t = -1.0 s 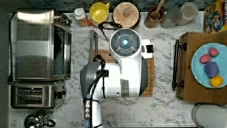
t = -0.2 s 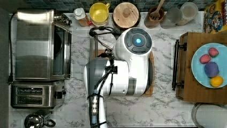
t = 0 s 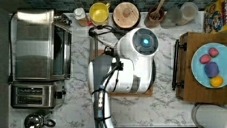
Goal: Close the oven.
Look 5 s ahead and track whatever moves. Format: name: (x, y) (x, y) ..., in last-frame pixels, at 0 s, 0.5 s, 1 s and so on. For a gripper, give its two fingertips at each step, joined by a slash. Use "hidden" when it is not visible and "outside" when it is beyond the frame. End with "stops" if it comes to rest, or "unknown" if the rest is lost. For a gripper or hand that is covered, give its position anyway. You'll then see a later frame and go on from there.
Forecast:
gripper: (119, 54)/(116, 53) (119, 50)/(116, 49) (115, 55)/(112, 54) (115, 54)/(113, 53) (113, 55)/(111, 55) (108, 56)/(106, 56) (105, 56)/(103, 55) (104, 56)/(102, 56) (101, 56)/(99, 55) stops

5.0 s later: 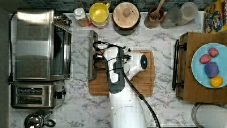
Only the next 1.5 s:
glass toaster oven door: (83, 55) (82, 54) (80, 54) (77, 53)
gripper: (100, 57)/(98, 56) (97, 56)/(95, 56) (94, 55)/(91, 55) (88, 53)/(85, 54)

